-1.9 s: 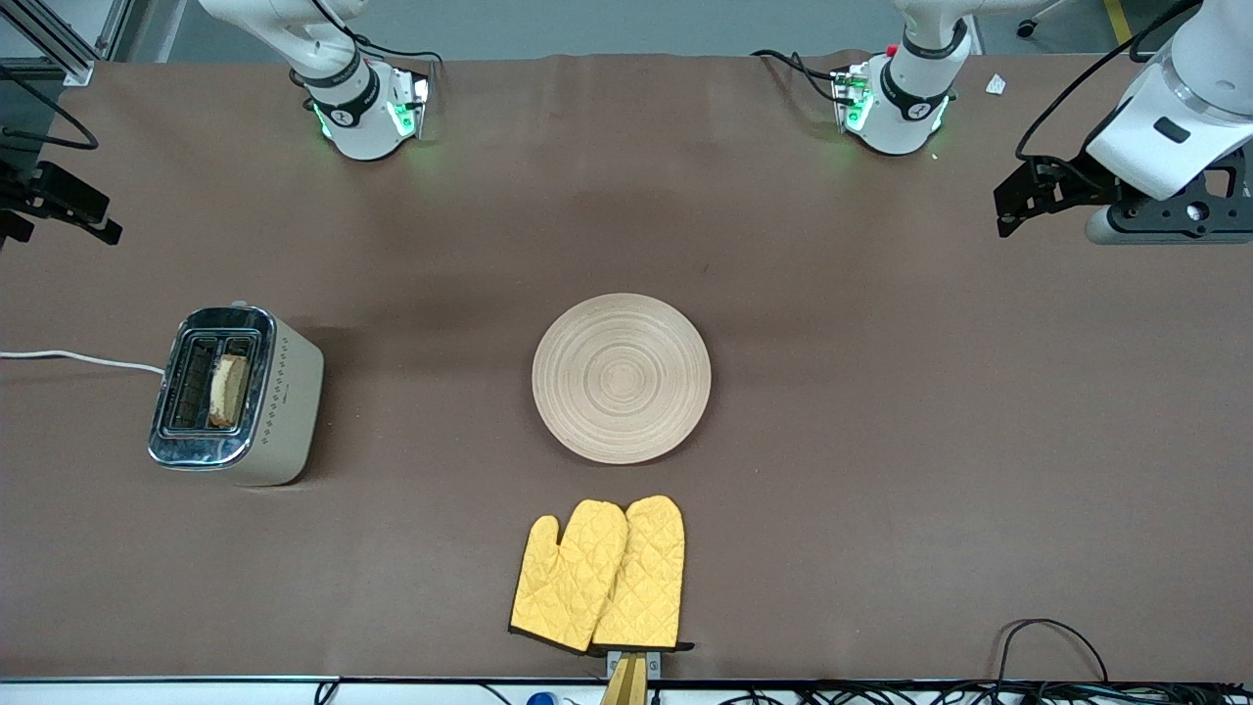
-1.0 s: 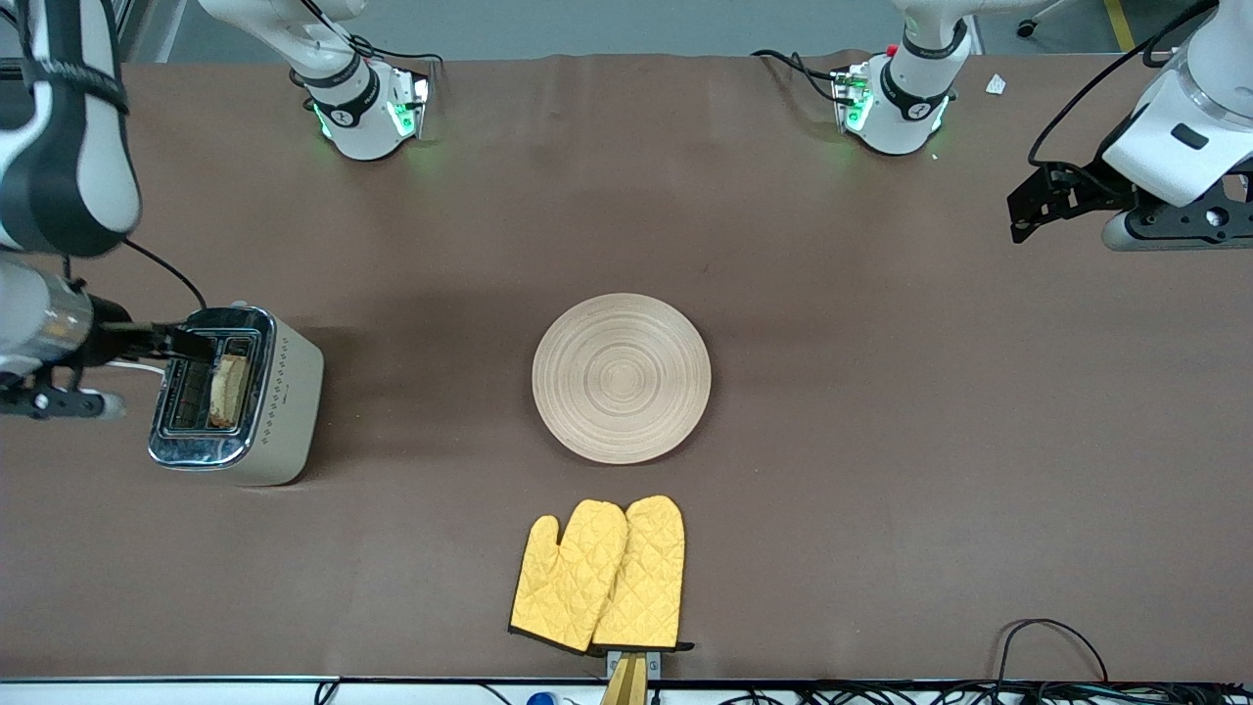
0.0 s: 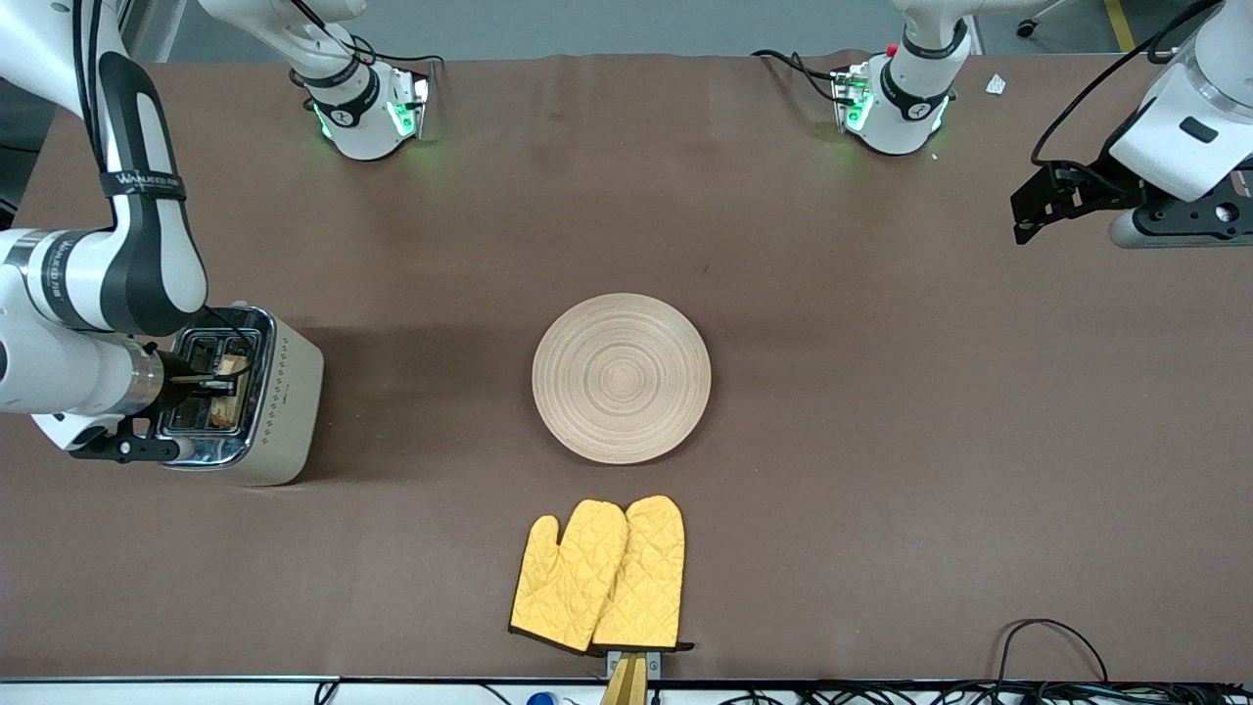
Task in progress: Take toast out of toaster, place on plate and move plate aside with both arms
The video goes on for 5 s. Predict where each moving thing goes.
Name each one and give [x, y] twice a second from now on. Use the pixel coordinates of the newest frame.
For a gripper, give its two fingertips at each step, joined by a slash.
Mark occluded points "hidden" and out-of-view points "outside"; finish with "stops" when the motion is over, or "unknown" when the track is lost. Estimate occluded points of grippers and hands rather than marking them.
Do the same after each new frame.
slice of toast: [233, 392] [213, 387] [287, 373] [435, 386] [495, 381] [555, 377] [612, 391] stops
robot's left gripper: [1020, 237]/[1107, 236] [1019, 238]/[1106, 237] [1013, 250]/[1098, 250] [978, 280]/[1049, 282] [910, 333]/[960, 332] [860, 372]/[894, 372] [808, 384]/[834, 389] [749, 373]/[766, 383] [719, 386]/[732, 398] [700, 386]/[713, 394] [694, 383]/[697, 385]
robot's right gripper: [217, 388]/[231, 389] [183, 379]/[188, 379] [264, 352]/[269, 352] [427, 367]/[432, 368] [531, 356]/[538, 358] [568, 353]/[592, 362] [525, 374]/[577, 401] [375, 386]/[434, 413] [170, 371]/[244, 381] [77, 308]/[154, 313] [37, 257]/[117, 261]

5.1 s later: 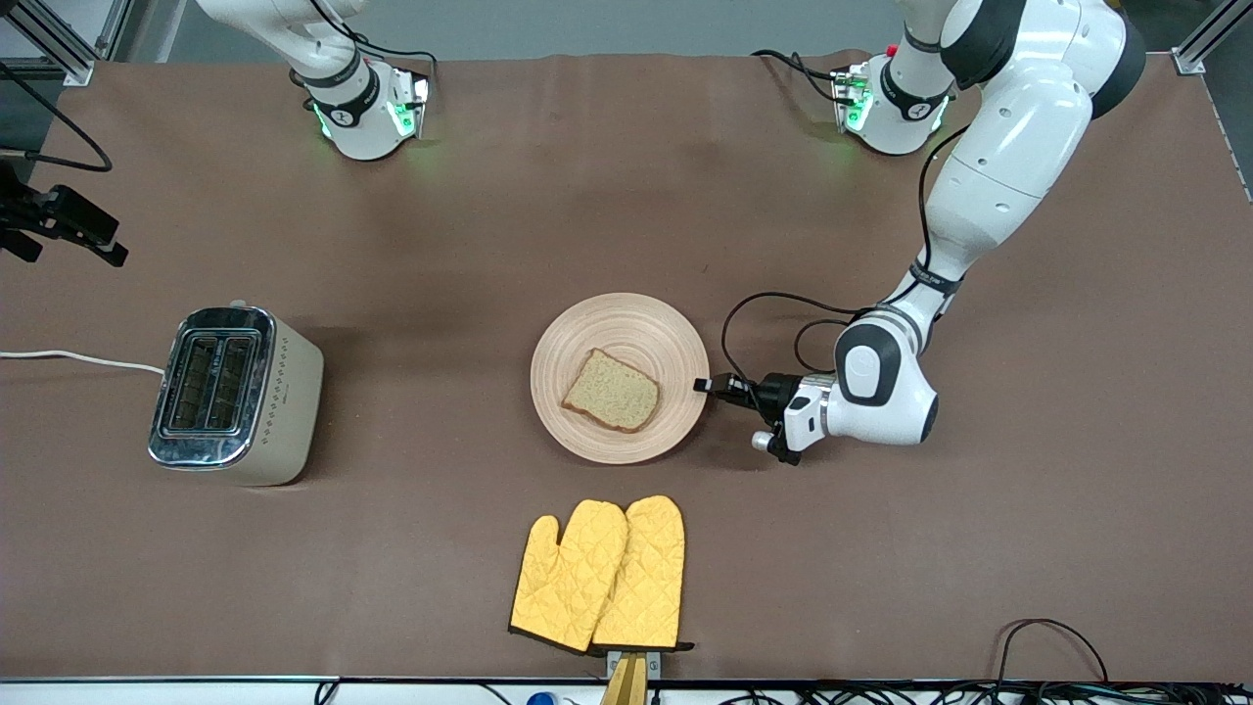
slice of toast: [611, 392] [652, 438] [695, 481] [793, 470] [892, 458] [917, 452] [907, 449] stops
round wooden plate: [619, 378] [658, 423] [699, 466] [797, 454] [895, 442] [921, 437] [911, 435] stops
robot's left gripper: [693, 383]/[696, 385] [694, 401]/[696, 403] [787, 446]/[789, 447] [916, 441]/[918, 442] [1013, 424]/[1014, 426] [987, 417]/[988, 419] [1008, 428]/[1017, 430] [1018, 445]/[1049, 446] [994, 415]/[1047, 413] [972, 331]/[1048, 331] [1030, 262]/[1119, 259]
robot's right gripper: [40, 254]/[119, 259] [20, 229]/[103, 233] [8, 226]/[94, 231] outside/[84, 231] stops

